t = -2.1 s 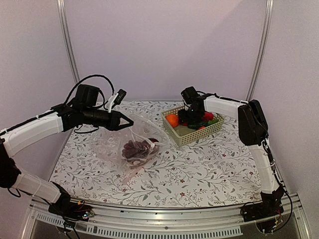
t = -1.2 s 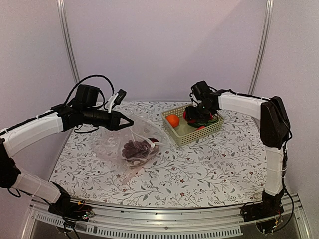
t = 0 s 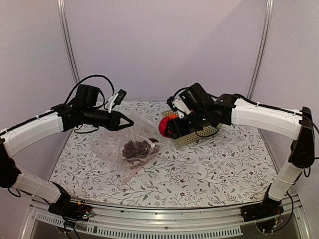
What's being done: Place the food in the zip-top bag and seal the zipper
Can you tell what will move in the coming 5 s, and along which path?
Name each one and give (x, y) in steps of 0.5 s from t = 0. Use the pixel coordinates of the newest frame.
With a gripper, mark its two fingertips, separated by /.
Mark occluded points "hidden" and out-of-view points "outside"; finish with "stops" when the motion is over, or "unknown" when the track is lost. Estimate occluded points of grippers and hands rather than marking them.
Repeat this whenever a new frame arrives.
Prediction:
red apple: (167, 127) (156, 128) (147, 131) (141, 133) (136, 135) (134, 136) (130, 142) (130, 142) (130, 142) (133, 139) (141, 134)
clear zip-top bag with white dots: (143, 141) (143, 141) (142, 142) (140, 142) (138, 142) (138, 142) (140, 142) (140, 142) (140, 142) (142, 137) (150, 127)
bunch of dark purple grapes: (136, 151) (136, 151) (135, 151) (133, 151) (131, 152) (131, 152) (131, 153) (131, 153) (131, 153) (138, 149) (153, 141)
robot's left gripper: (133, 124)/(133, 124) (133, 124)/(133, 124) (133, 124)/(133, 124) (133, 124)/(133, 124) (133, 124)/(133, 124) (133, 124)/(133, 124) (133, 123)/(133, 123) (132, 123)/(132, 123) (132, 123)/(132, 123) (132, 123)/(132, 123) (137, 114)/(137, 114)
robot's right gripper: (166, 132)/(178, 128) (155, 135)/(166, 130) (145, 138)/(155, 133) (138, 140)/(149, 135) (134, 143)/(148, 137) (133, 142)/(147, 136) (136, 134)/(150, 128) (149, 127)/(162, 122) (153, 132)/(163, 129) (153, 133)/(153, 133) (156, 97)/(156, 97)

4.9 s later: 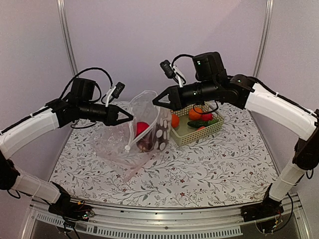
red apple: (142, 130) (139, 144) (150, 145) (151, 145) (151, 145) (151, 145) (152, 146) (172, 152) (167, 151) (162, 150) (165, 158)
clear zip-top bag with white dots: (149, 124) (151, 135) (157, 139) (158, 138) (158, 138) (158, 138) (162, 138) (184, 147) (179, 147) (174, 147) (178, 156)
bunch of dark purple grapes: (155, 138) (148, 151) (157, 154) (158, 153) (158, 153) (157, 154) (156, 157) (177, 168) (169, 168) (161, 168) (164, 174)
dark maroon round fruit: (146, 143) (152, 151) (151, 157) (152, 155) (152, 155) (152, 155) (153, 152) (176, 155) (170, 153) (168, 150) (182, 162)
robot's left gripper: (133, 118)/(133, 118) (150, 127)/(150, 127) (154, 131)/(156, 133) (132, 131)/(144, 140) (129, 154)/(141, 163) (138, 157)/(144, 161) (147, 140)/(148, 140) (165, 141)/(166, 141) (162, 138)/(162, 138) (160, 135)/(160, 135) (168, 142)/(168, 142)
robot's right gripper: (154, 103)/(154, 103) (162, 113)/(162, 113) (161, 122)/(161, 122) (164, 116)/(164, 116) (163, 116)/(163, 116) (163, 117)/(163, 117) (173, 116)/(173, 116) (194, 129)/(200, 129) (203, 111)/(222, 111) (200, 119)/(218, 119) (202, 117)/(220, 117)

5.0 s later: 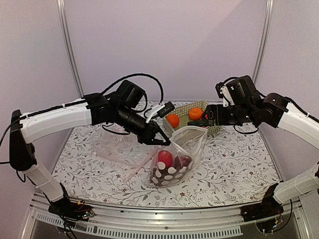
clear zip-top bag with white dots: (178, 157) (178, 150) (174, 153) (173, 155) stops
bunch of dark purple grapes: (164, 175) (163, 170) (161, 172) (160, 170) (160, 168) (160, 168) (160, 169) (160, 169) (159, 169) stops
dark maroon round fruit: (183, 163) (186, 154) (182, 157) (185, 160) (188, 165) (188, 166) (188, 167) (188, 168) (187, 168) (187, 168) (185, 167)
robot's left gripper: (169, 142)/(169, 143) (161, 135)/(161, 135) (160, 138)/(160, 138) (159, 136)/(160, 139) (149, 135)/(154, 141) (154, 134)/(156, 137) (155, 132)/(157, 134) (157, 133)/(158, 135) (158, 133)/(158, 134) (157, 134)/(158, 135) (157, 136)/(157, 136)
robot's right gripper: (202, 117)/(220, 117) (195, 118)/(207, 115) (172, 140)/(178, 133) (166, 142)/(166, 142) (164, 139)/(164, 139) stops

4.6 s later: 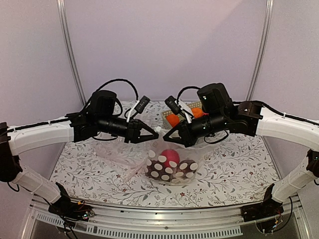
red apple: (169, 158) (167, 158) (164, 158) (163, 158) (163, 159) (163, 159) (164, 158) (166, 158) (166, 158) (164, 157) (163, 156)
clear zip-top bag with white dots: (176, 157) (174, 157) (172, 156) (172, 156) (172, 157) (172, 157) (173, 156) (173, 157) (171, 157) (169, 156) (165, 154)
bunch of dark purple grapes: (159, 169) (157, 170) (154, 171) (153, 172) (153, 172) (153, 172) (154, 171) (154, 169) (152, 167) (152, 165) (150, 163)
dark maroon round fruit: (187, 168) (184, 167) (181, 166) (180, 166) (180, 166) (180, 166) (181, 167) (181, 171) (180, 172) (177, 172) (174, 171)
robot's left gripper: (157, 134)/(158, 136) (157, 135)/(157, 135) (154, 136)/(154, 136) (153, 139)/(153, 139) (153, 139)/(153, 139) (153, 138)/(153, 138) (151, 136)/(151, 136) (150, 133)/(150, 133) (147, 130)/(147, 130) (144, 128)/(144, 128) (141, 124)/(141, 124)
robot's right gripper: (164, 139)/(164, 139) (164, 139)/(165, 138) (164, 131)/(170, 125) (155, 132)/(161, 126) (153, 134)/(156, 130) (154, 134)/(155, 133) (155, 133)/(155, 133) (156, 133)/(157, 132) (158, 133)/(159, 132) (160, 134)/(161, 133) (164, 136)/(165, 135)

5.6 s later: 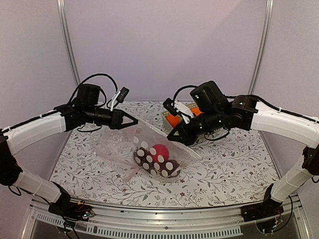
red apple: (159, 153) (158, 151) (155, 149) (153, 148) (151, 146) (152, 146) (163, 151) (170, 156) stops
clear zip-top bag with white dots: (160, 150) (157, 148) (155, 145) (152, 144) (151, 143) (152, 143) (164, 149) (171, 154) (172, 156) stops
bunch of dark purple grapes: (147, 160) (146, 158) (144, 156) (141, 155) (140, 154) (142, 154) (153, 162) (161, 168) stops
dark maroon round fruit: (171, 168) (169, 166) (167, 163) (165, 161) (163, 159) (165, 159) (179, 161) (188, 163) stops
robot's left gripper: (137, 121)/(137, 121) (133, 119)/(133, 119) (130, 118)/(130, 118) (128, 116)/(128, 116) (125, 115)/(125, 115) (126, 114)/(126, 114) (139, 124)/(139, 124) (141, 131)/(144, 133) (130, 119)/(139, 124) (115, 110)/(127, 110) (75, 117)/(88, 109)
robot's right gripper: (169, 138)/(169, 138) (172, 140)/(173, 139) (176, 141)/(177, 140) (179, 142)/(180, 141) (183, 142)/(184, 141) (185, 142)/(186, 141) (197, 133)/(198, 132) (202, 136)/(207, 133) (196, 135)/(215, 126) (203, 113)/(223, 111) (234, 116)/(251, 121)

